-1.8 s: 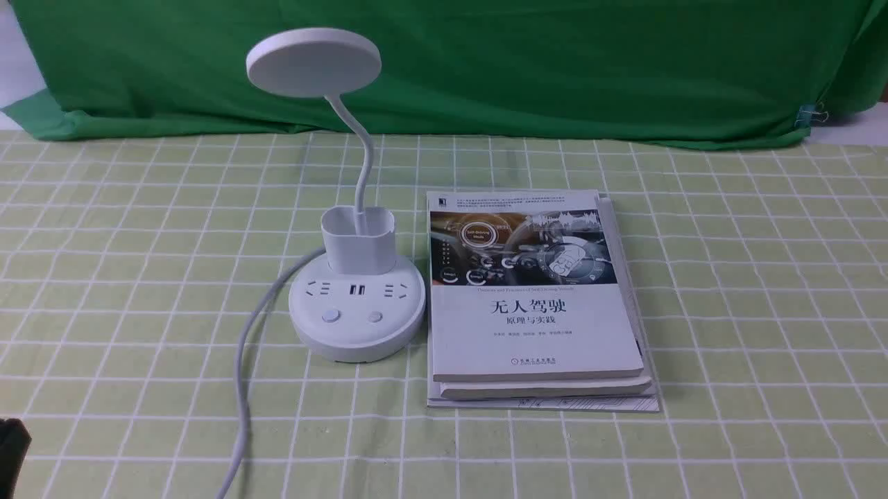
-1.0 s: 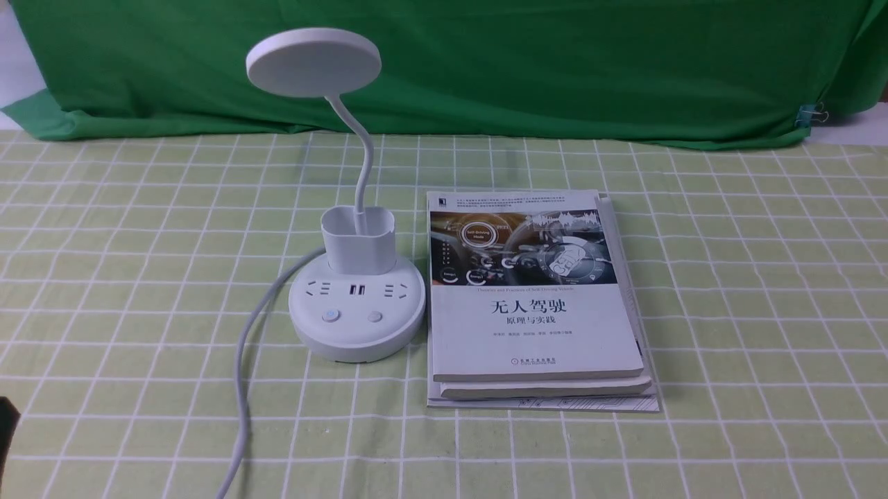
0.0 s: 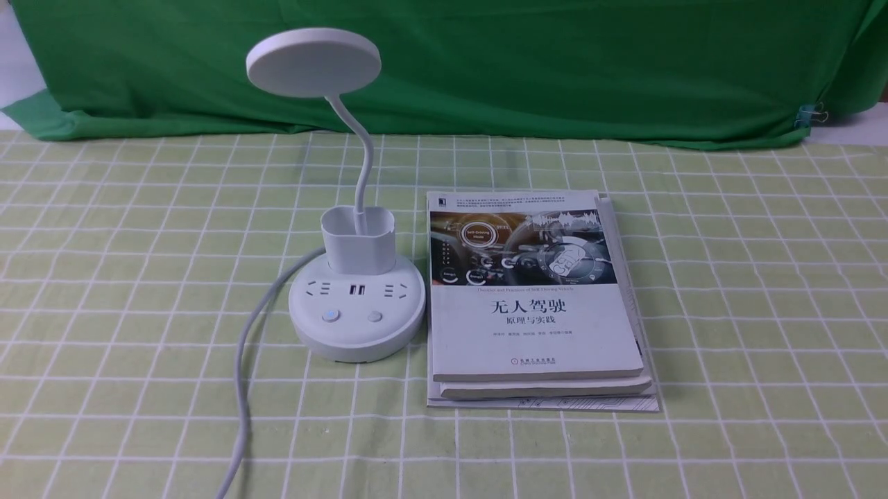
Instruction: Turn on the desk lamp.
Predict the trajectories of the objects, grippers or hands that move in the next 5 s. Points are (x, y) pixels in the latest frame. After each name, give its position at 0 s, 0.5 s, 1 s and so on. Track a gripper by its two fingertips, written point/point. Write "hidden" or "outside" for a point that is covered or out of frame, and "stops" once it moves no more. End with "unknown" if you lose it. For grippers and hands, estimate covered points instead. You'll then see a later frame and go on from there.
robot's left gripper: outside (29, 259)/(32, 259) (45, 298)/(48, 298) (43, 289)/(46, 289) (43, 287)/(46, 287) (40, 267)/(43, 267) (136, 290)/(139, 290) (332, 330)/(334, 330) (382, 298)/(384, 299) (362, 294)/(364, 294) (368, 300)/(370, 300)

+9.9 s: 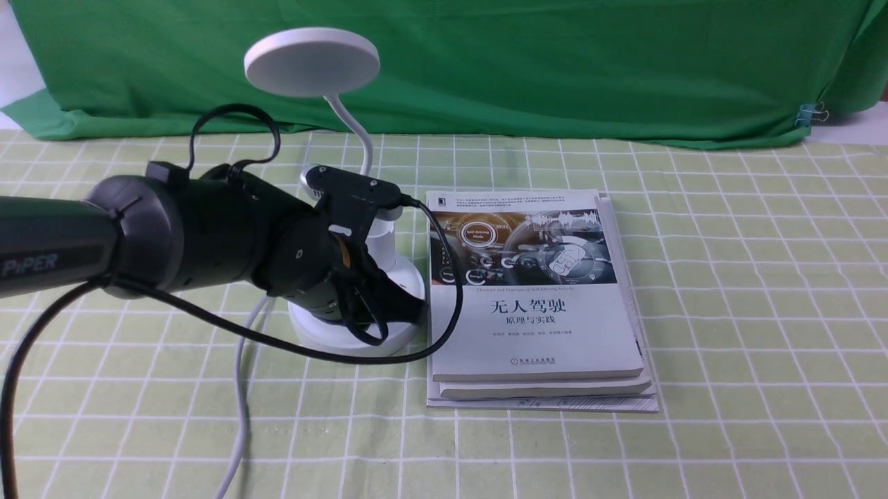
robot's left gripper: (373, 307)/(375, 308) (374, 310)/(376, 310) (377, 316)/(378, 316) (329, 276)/(331, 276) (169, 369)/(172, 369) (126, 366)/(129, 367) (118, 336)/(121, 337) (23, 355)/(26, 356) (26, 454)/(30, 454) stops

